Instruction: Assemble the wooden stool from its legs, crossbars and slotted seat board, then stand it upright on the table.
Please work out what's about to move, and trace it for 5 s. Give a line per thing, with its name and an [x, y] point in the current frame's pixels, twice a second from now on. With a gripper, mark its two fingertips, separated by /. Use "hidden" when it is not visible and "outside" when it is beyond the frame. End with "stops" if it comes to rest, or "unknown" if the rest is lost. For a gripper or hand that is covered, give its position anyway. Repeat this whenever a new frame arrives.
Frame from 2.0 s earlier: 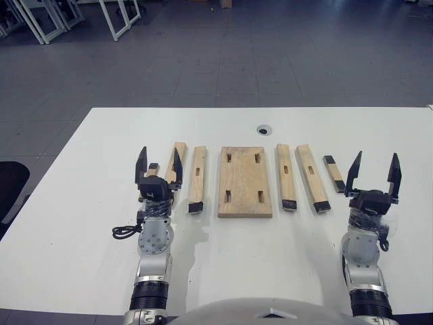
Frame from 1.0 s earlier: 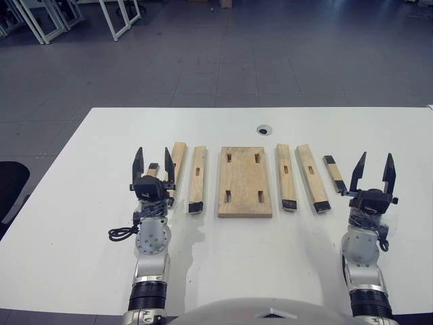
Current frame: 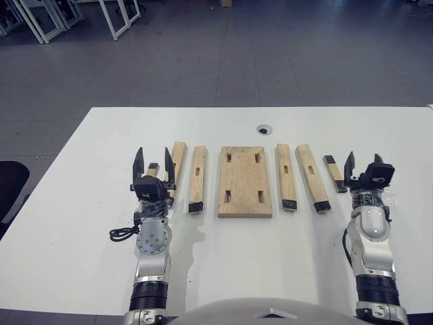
short wooden crossbar with black ends: [334, 174] [335, 174] [334, 160] [333, 147] [297, 151] [261, 154] [230, 156] [190, 152] [155, 148] [164, 152] [168, 149]
left gripper: [141, 147]/[166, 147] [140, 148]/[165, 147] [139, 144]/[162, 141] [139, 139]/[160, 135] [173, 140]/[189, 137] [207, 141]/[219, 139] [218, 141]/[226, 140] [176, 137]/[183, 136] [142, 134]/[149, 133] [153, 136]/[161, 139] [153, 115]/[162, 121]
right gripper: [352, 152]/[376, 154] [330, 188]/[348, 185] [332, 173]/[345, 171] [333, 159]/[342, 158] [302, 165]/[309, 161] [271, 171]/[277, 163] [254, 179]/[261, 167] [259, 188]/[269, 170] [264, 190]/[274, 174] stops

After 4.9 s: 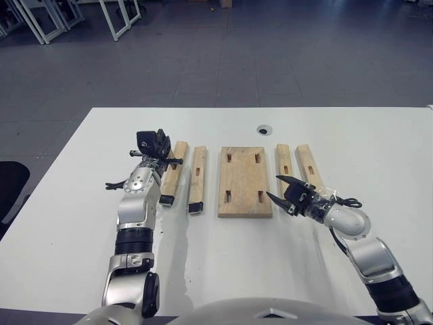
short wooden crossbar with black ends: [168, 150] [167, 148] [167, 149] [153, 157] [139, 166] [135, 129] [131, 93] [185, 57] [260, 74] [260, 82] [264, 86]
slotted wooden leg: [174, 173] [174, 173] [174, 173] [168, 171] [162, 169] [163, 137] [163, 106] [219, 79] [290, 112] [287, 123] [290, 126]
left gripper: [160, 130]/[168, 137] [124, 56]/[137, 56] [156, 104]/[166, 104] [150, 137]/[163, 136] [143, 171]/[160, 169] [145, 152]/[161, 151] [147, 133]/[161, 134] [187, 118]/[203, 124] [241, 140]/[249, 152] [238, 145]/[245, 158] [233, 150]/[240, 164]
right gripper: [266, 192]/[276, 176] [265, 191]/[275, 175] [265, 192]/[274, 175] [265, 194]/[274, 178] [265, 197]/[275, 181] [263, 186]/[277, 172] [261, 174]/[280, 163] [255, 151]/[266, 149] [264, 116]/[269, 137] [257, 129]/[266, 136] [261, 132]/[270, 137]

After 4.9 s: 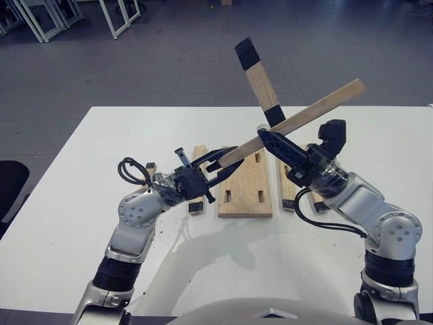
short wooden crossbar with black ends: [260, 83] [274, 94] [279, 104] [276, 110] [267, 126] [252, 143] [243, 144] [239, 149] [234, 152] [231, 149] [233, 146]
slotted wooden leg: [287, 125] [300, 126] [305, 130] [304, 134] [301, 141] [289, 149] [278, 150] [274, 152] [268, 152] [264, 148] [266, 145]
slotted wooden seat board: [244, 181] [244, 181] [244, 181] [240, 187] [235, 202] [232, 218] [231, 220] [231, 220] [230, 218] [230, 212] [233, 209]
left gripper: [237, 147]/[244, 160] [219, 158]/[228, 174] [219, 172]/[225, 189] [224, 187]/[225, 205] [223, 206]/[218, 225] [221, 224]/[212, 244] [219, 225]/[210, 244] [218, 224]/[209, 243] [217, 221]/[208, 241] [218, 215]/[211, 235] [220, 211]/[214, 231]
right gripper: [258, 131]/[267, 137] [269, 134]/[279, 137] [274, 139]/[284, 140] [273, 145]/[284, 145] [273, 158]/[283, 151] [268, 170]/[276, 158] [260, 170]/[269, 157] [257, 173]/[265, 160] [253, 174]/[260, 160] [251, 170]/[258, 156] [262, 165]/[270, 151]

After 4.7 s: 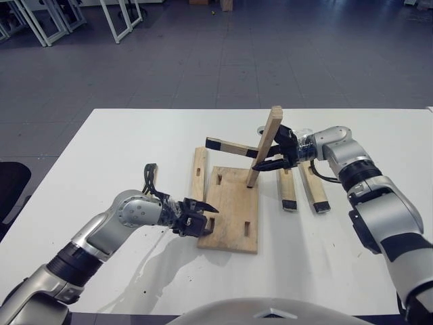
short wooden crossbar with black ends: [232, 148] [235, 145] [237, 143] [240, 141] [244, 142] [245, 142] [247, 135] [245, 134] [242, 134] [237, 134] [237, 134]
slotted wooden leg: [265, 146] [267, 144] [270, 142] [272, 140] [275, 141] [276, 141] [278, 135] [276, 134] [273, 134] [268, 131] [268, 131]
slotted wooden seat board: [231, 209] [234, 208] [236, 207] [238, 206] [240, 206] [242, 206] [242, 198] stops
left gripper: [219, 212]/[212, 232] [222, 211]/[215, 230] [224, 210]/[218, 229] [226, 209]/[220, 228] [228, 208]/[223, 227] [230, 207]/[225, 227] [227, 196]/[224, 216] [226, 197]/[224, 216] [226, 197]/[223, 217] stops
right gripper: [252, 168]/[259, 154] [270, 163]/[279, 148] [289, 158]/[300, 142] [293, 144]/[306, 127] [244, 89]/[259, 74] [302, 0]/[321, 0] [332, 97]/[355, 102] [312, 103]/[336, 103] [292, 108]/[317, 103] [286, 103]/[312, 96] [308, 65]/[338, 61]

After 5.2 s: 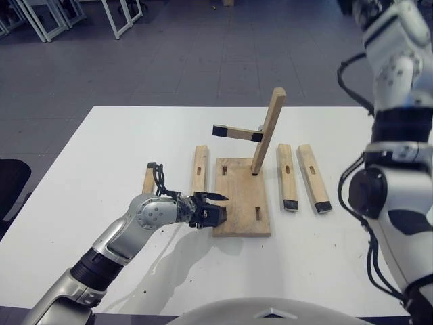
slotted wooden leg: [269, 131] [269, 131] [270, 131] [269, 131] [269, 131] [270, 128] [269, 122] stops
slotted wooden seat board: [240, 197] [241, 197] [243, 197] [242, 197] [241, 196] [247, 196] [258, 193] stops
slotted wooden leg: [313, 178] [313, 178] [313, 178] [313, 178] [315, 178] [333, 73] [311, 43] [254, 74] [244, 87] [245, 97] [240, 118]
slotted wooden leg: [286, 177] [286, 177] [286, 177] [286, 177] [286, 177] [286, 177] [293, 175] stops
left gripper: [229, 200]/[225, 219] [230, 199]/[227, 218] [231, 199]/[228, 218] [229, 197]/[227, 217] [219, 186]/[220, 206] [220, 194]/[222, 213] [230, 173]/[238, 192] [242, 129]/[249, 132] [248, 129]/[255, 131] [251, 137]/[259, 143] [250, 137]/[256, 143]
right gripper: outside outside [340, 94]/[358, 104] [315, 169]/[338, 171] [312, 193]/[330, 193] [325, 110]/[348, 111] [309, 92]/[331, 94] [276, 134]/[292, 129] [273, 153]/[287, 145] [277, 164]/[289, 154] [273, 176]/[284, 165]

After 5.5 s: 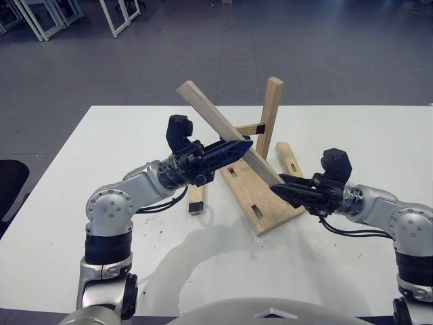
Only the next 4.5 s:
short wooden crossbar with black ends: [242, 131] [242, 131] [242, 131] [243, 140] [244, 152] [244, 152] [243, 151] [245, 150] [242, 147] [246, 146]
slotted wooden leg: [269, 121] [269, 121] [269, 121] [269, 128] [269, 137] [269, 137] [269, 137] [271, 137] [267, 134] [272, 133]
slotted wooden seat board: [260, 192] [260, 192] [260, 192] [264, 201] [268, 212] [268, 212] [267, 211] [267, 210] [266, 207] [269, 206]
slotted wooden leg: [234, 139] [202, 123] [192, 127] [195, 143] [200, 161] [208, 165] [208, 161] [214, 158] [215, 156] [220, 155]
left gripper: [249, 137]/[253, 142] [215, 122]/[222, 127] [204, 126]/[214, 134] [206, 142]/[216, 152] [208, 159]/[219, 169] [216, 161]/[225, 170] [216, 160]/[224, 170] [222, 157]/[230, 169] [222, 155]/[230, 166] [227, 154]/[235, 165]
right gripper: [270, 188]/[279, 175] [272, 199]/[277, 184] [280, 195]/[292, 183] [288, 203]/[299, 189] [294, 214]/[302, 199] [293, 214]/[301, 199] [292, 213]/[301, 198] [292, 213]/[301, 198] [290, 202]/[301, 186] [262, 111]/[276, 92]

